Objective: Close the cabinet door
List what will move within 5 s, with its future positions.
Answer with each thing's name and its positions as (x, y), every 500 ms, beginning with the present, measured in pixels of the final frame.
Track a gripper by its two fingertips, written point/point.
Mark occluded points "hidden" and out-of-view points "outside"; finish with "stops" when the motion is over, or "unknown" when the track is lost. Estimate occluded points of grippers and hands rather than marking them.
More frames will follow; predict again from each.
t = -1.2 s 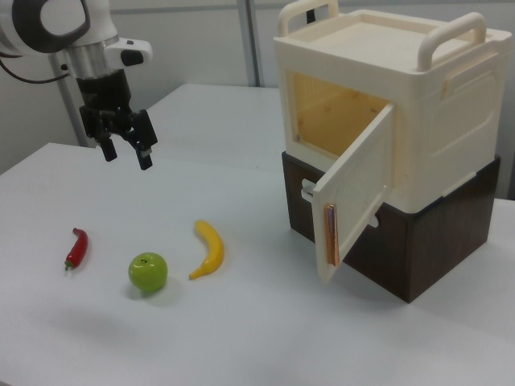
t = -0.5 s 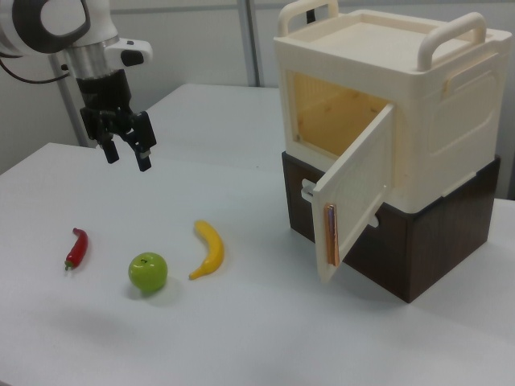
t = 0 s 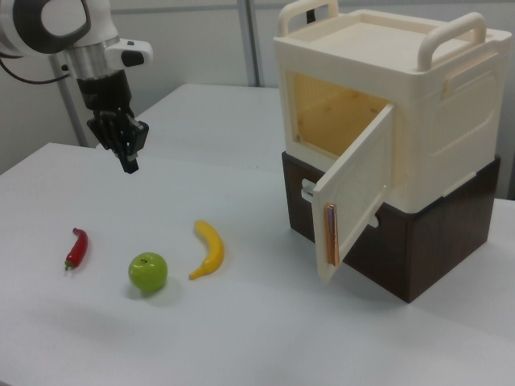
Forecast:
cream cabinet door with copper handle: (355, 191) (355, 191) (355, 191) (355, 191) (355, 191) (355, 191) (344, 184) (328, 171) (321, 158) (330, 145) (338, 131)
gripper: (134, 172)/(130, 171) (147, 164)/(146, 163) (198, 132)/(198, 132) (270, 103)/(270, 103) (338, 124)/(337, 124) (370, 148)/(369, 148) (370, 160)/(369, 160) (343, 152)/(342, 151) (306, 137)/(306, 136) (287, 117)/(286, 117) (298, 96)/(297, 96)

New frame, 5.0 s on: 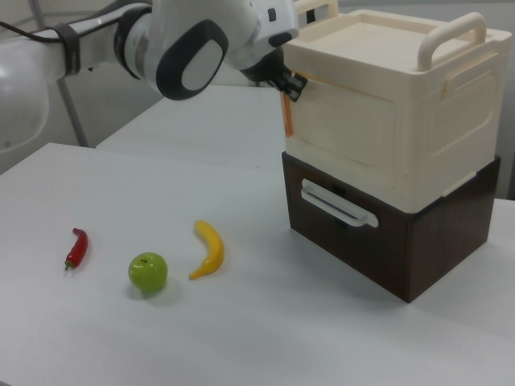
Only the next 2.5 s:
gripper: (297, 96)/(297, 96) (305, 91)/(305, 90) (293, 109)/(292, 109) (216, 135)/(216, 135) (141, 153)/(141, 153) (132, 164)/(130, 164)

